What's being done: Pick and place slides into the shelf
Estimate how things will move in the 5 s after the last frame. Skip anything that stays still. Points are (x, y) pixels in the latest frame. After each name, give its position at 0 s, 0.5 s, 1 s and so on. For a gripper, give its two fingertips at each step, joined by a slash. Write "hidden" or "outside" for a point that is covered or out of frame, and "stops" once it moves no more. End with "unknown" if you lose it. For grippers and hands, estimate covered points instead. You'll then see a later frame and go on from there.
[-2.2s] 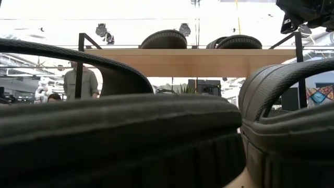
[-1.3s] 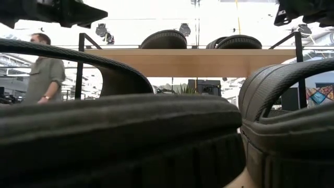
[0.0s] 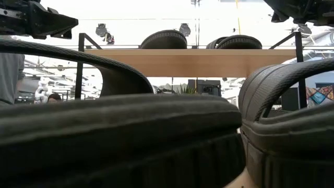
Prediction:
robot's left gripper: (78, 22)/(77, 22) (79, 23)/(78, 22) (79, 23)/(78, 22) (79, 23)/(78, 23) (79, 22)/(78, 21) (79, 22)/(78, 21) (79, 22)/(78, 21) (79, 22)/(78, 22) (79, 26)/(77, 26) (77, 25)/(76, 24) (74, 1)/(74, 1)
robot's right gripper: outside outside outside outside outside outside outside outside outside outside/(313, 52) outside

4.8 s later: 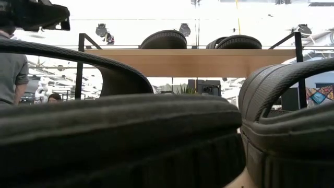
black slide sandal: (290, 131) (290, 131) (290, 131) (290, 131) (290, 131) (290, 131) (289, 130) (289, 115) (283, 91) (277, 68) (271, 44)
black slide sandal: (118, 133) (118, 133) (118, 133) (118, 133) (118, 133) (118, 133) (118, 133) (111, 135) (110, 132) (109, 130) (109, 127)
robot's left gripper: (67, 13)/(67, 13) (93, 2)/(93, 2) outside outside outside outside (315, 44)/outside (292, 73)/(313, 128) (295, 98)/(297, 101) outside (264, 1)/(264, 1)

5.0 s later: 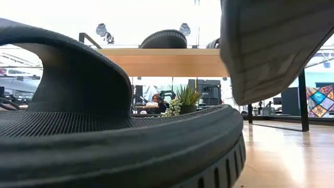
black slide sandal: (271, 44) (265, 63) (258, 83) (252, 96) (254, 100) (264, 106) (274, 112) (278, 115) stops
robot's left gripper: (264, 1)/(264, 1) (251, 45)/(251, 45) (245, 65)/(245, 65) (242, 83)/(242, 83) (254, 89)/(255, 90) (263, 99)/(280, 109) (272, 80)/(297, 102) outside outside (91, 9)/(91, 9) (91, 9)/(91, 9)

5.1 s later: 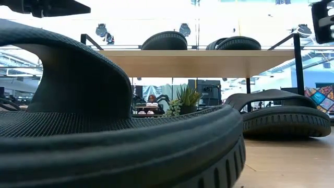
black slide sandal: (278, 115) (278, 115) (278, 115) (275, 115) (264, 115) (257, 115) stops
robot's right gripper: outside outside (324, 120)/(324, 120) (293, 143)/(292, 143) (276, 135)/(276, 135) (268, 128)/(268, 128) (267, 125)/(267, 125) outside outside outside (185, 16)/(185, 16)

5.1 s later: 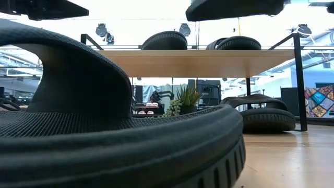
black slide sandal: (109, 127) (109, 127) (109, 127) (109, 127) (109, 127) (109, 127) (109, 127) (109, 127) (116, 117) (112, 81) (114, 38)
robot's left gripper: (89, 11)/(89, 11) (89, 11)/(89, 11) (89, 11)/(89, 11) (89, 11)/(89, 11) (63, 14)/(62, 14) (32, 27)/(27, 27) (67, 61)/(5, 88) (72, 9)/outside (103, 47)/(7, 106) (82, 57)/(79, 58) outside
robot's right gripper: (186, 22)/(186, 22) outside outside outside outside outside outside outside outside outside outside

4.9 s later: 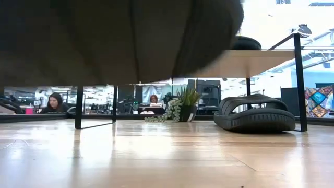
black slide sandal: (113, 40) (119, 31) (124, 22) (129, 14) (134, 9) (135, 11) (128, 20) (131, 23) (163, 35) (192, 35) (178, 64)
robot's left gripper: (93, 7)/(92, 7) outside outside outside outside outside outside outside outside outside outside
robot's right gripper: outside outside outside outside outside outside outside outside outside outside (184, 35)/(184, 35)

